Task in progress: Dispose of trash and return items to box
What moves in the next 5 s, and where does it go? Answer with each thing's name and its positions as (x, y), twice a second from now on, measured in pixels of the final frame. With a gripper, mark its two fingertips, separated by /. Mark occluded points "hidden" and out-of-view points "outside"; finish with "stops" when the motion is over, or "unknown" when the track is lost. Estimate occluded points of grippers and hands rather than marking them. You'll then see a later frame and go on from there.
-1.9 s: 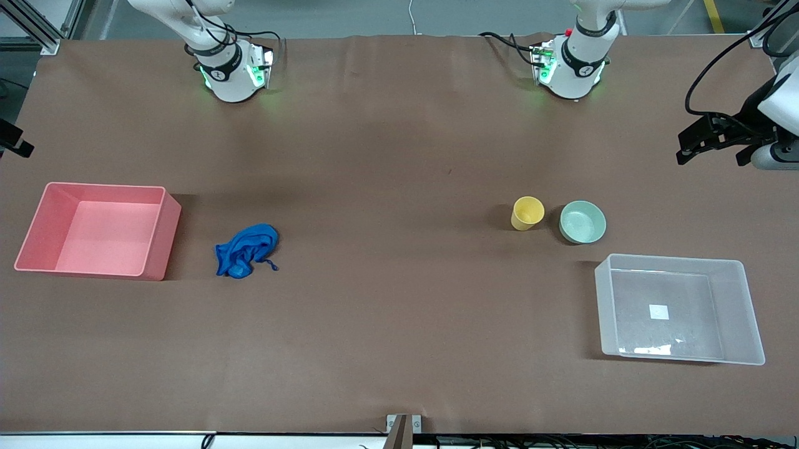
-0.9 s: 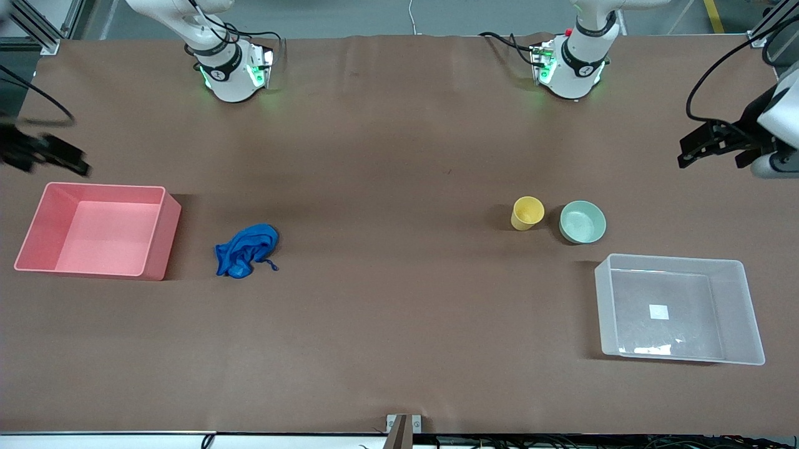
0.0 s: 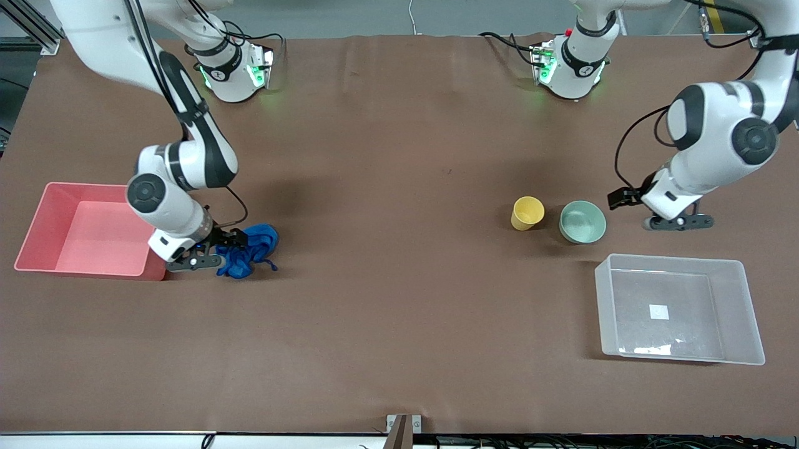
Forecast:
blue cloth: (247, 251) (247, 251) (248, 250) (249, 250) (194, 240) (120, 228) (95, 230) (115, 227) (129, 235) stops
mint green bowl: (582, 222) (582, 222) (581, 223) (581, 224) (608, 246) (646, 275) (661, 293) (650, 299) stops
robot's left gripper: (611, 207)/(647, 206) (594, 221)/(626, 221) (591, 228)/(613, 228) (598, 227)/(599, 227) (619, 213)/(620, 213) (672, 269)/(673, 269) (681, 296)/(683, 296) (668, 301)/(670, 301) (671, 304)/(694, 305) (678, 241)/(721, 245) (588, 204)/(628, 207)
robot's right gripper: (208, 250)/(241, 247) (221, 253)/(253, 249) (225, 254)/(257, 251) (238, 254)/(249, 254) (228, 249)/(234, 249) (115, 235)/(122, 235) (78, 237)/(85, 236) (107, 232)/(113, 231) (113, 237)/(132, 235) (72, 229)/(107, 234) (47, 174)/(89, 184)

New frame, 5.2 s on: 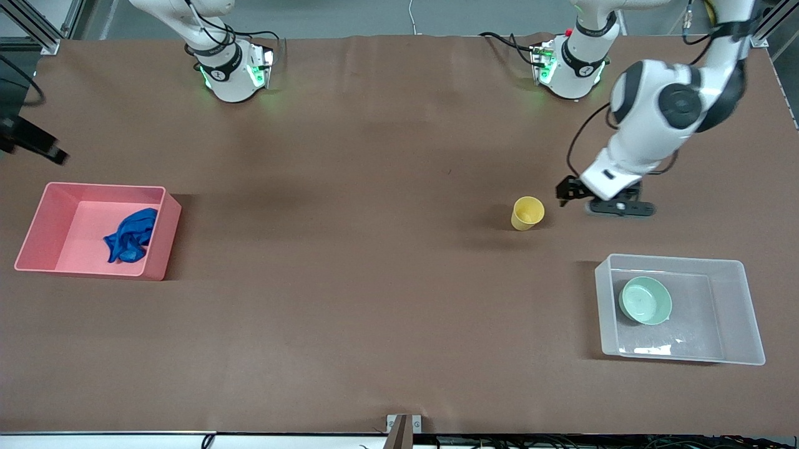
yellow cup: (527, 213) (527, 213) (523, 211) (581, 238) (636, 266) (654, 294) stops
robot's left gripper: (563, 203)/(600, 206) (526, 205)/(556, 210) (531, 212)/(538, 213) (564, 228)/(565, 228) (656, 273)/(657, 274) (665, 299)/(667, 299) (660, 303)/(673, 305) (679, 302)/(722, 305) (672, 232)/(716, 232) (680, 185)/(729, 186) (704, 174)/(757, 173)
robot's right gripper: (17, 149)/(63, 160) outside/(14, 141) outside/(29, 148) stops

